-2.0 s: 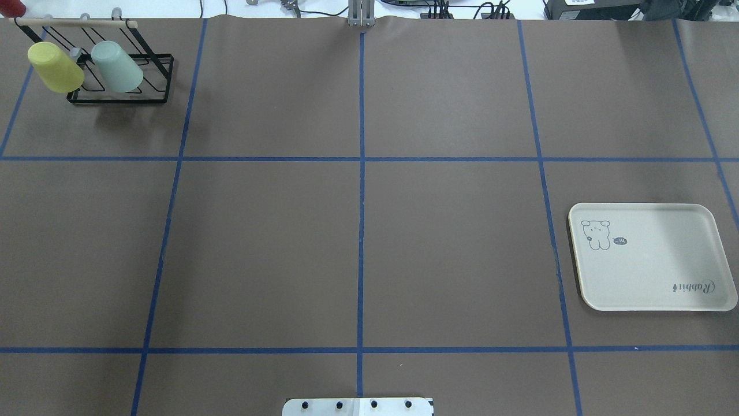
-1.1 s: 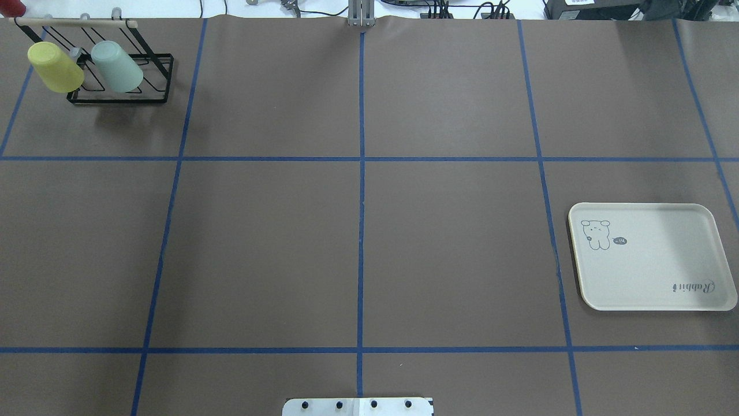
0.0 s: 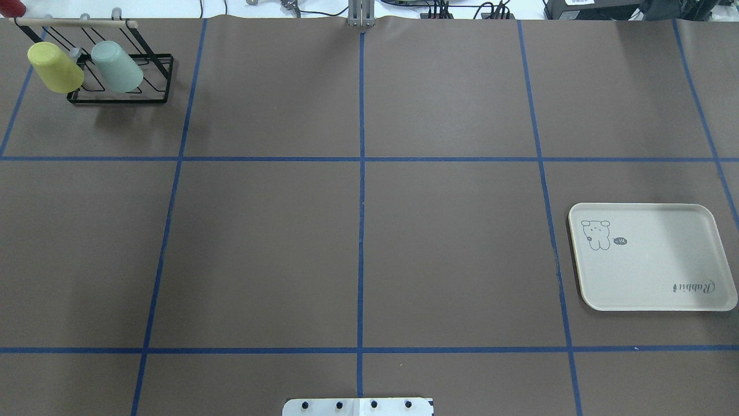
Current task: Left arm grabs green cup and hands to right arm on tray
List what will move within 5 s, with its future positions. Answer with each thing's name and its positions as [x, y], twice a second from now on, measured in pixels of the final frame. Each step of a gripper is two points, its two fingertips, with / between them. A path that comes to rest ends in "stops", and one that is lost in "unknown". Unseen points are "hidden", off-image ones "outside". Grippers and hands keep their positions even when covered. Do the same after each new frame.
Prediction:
pale green cup: [117, 66] [117, 66] [117, 66] [117, 66] [117, 66] [117, 66] [117, 66] [117, 66] [116, 65] [99, 57] [84, 65]
robot's left gripper: outside outside/[44, 137] [55, 106]/[99, 110] [72, 86]/[116, 90] [85, 73]/[127, 77] [86, 64]/[128, 70] [86, 58]/[128, 66] [89, 56]/[130, 63] [95, 55]/[126, 61] [76, 46]/[107, 52] [53, 53]/[87, 59]

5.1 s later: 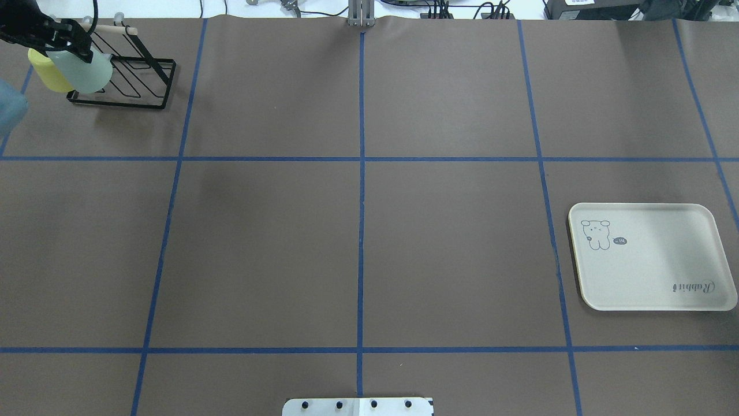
pale green cup: [81, 67] [123, 70] [214, 74] [283, 74] [341, 72] [369, 69] [360, 62] [364, 66] [372, 77] [375, 82] [377, 90]
robot's left gripper: [52, 52]/[88, 58] [92, 60]/[125, 58] [192, 73]/[224, 56] [259, 75]/[283, 43] [345, 100]/[357, 56] [348, 96]/[347, 48] [339, 84]/[331, 33] [354, 98]/[346, 47] [361, 109]/[353, 57] [360, 112]/[352, 59] [364, 120]/[357, 68]
robot's right gripper: outside [701, 148]/[738, 139] [580, 130]/[617, 132] [486, 120]/[522, 136] [456, 111]/[489, 132] [446, 85]/[472, 120] [431, 78]/[444, 128] [409, 91]/[414, 145] [409, 86]/[412, 141] [408, 87]/[411, 139] [404, 96]/[405, 133]

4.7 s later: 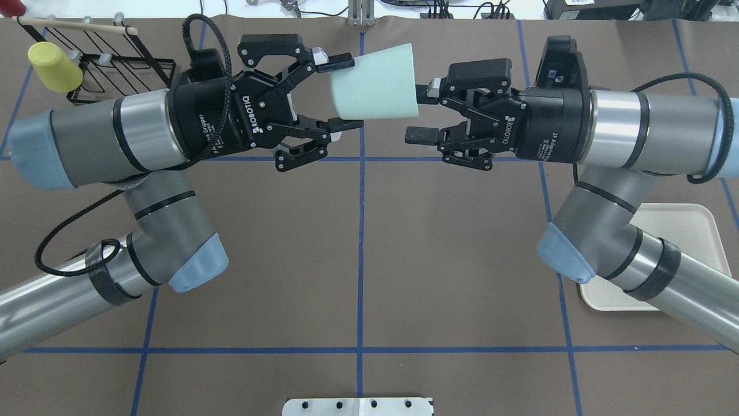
pale green cup: [375, 84] [379, 93] [381, 98] [386, 95] [400, 96] [454, 108] [548, 126] [619, 169] [686, 209] [685, 222] [680, 237]
robot's left gripper: [362, 116]/[355, 63] [366, 124]/[358, 72] [369, 131]/[362, 80] [362, 145]/[352, 74] [350, 140]/[338, 67] [319, 110]/[304, 40] [294, 111]/[291, 54] [271, 126]/[282, 84] [265, 129]/[281, 91] [219, 118]/[251, 90] [149, 132]/[197, 121]
robot's right gripper: [406, 91]/[408, 137] [404, 97]/[405, 133] [400, 107]/[400, 122] [402, 112]/[402, 118] [414, 118]/[414, 120] [464, 128]/[464, 130] [554, 140]/[555, 141] [652, 190]/[653, 191] [700, 218]/[701, 218] [724, 221]/[725, 221] [694, 238]/[696, 238]

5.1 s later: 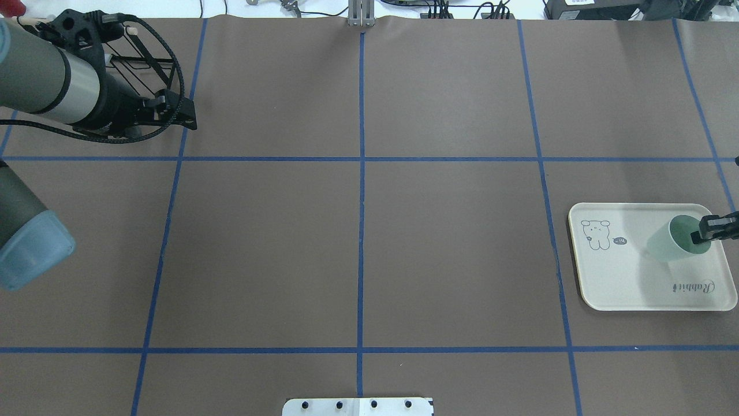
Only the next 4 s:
robot's left gripper: [143, 133]/[193, 124] [137, 133]/[188, 124] [135, 130]/[187, 121] [106, 123]/[158, 116] outside/[24, 150] outside outside outside outside
robot's right gripper: [691, 239]/[692, 239] [686, 235]/[688, 235] [680, 234]/[699, 234] [698, 210]/[738, 212] outside outside outside outside outside

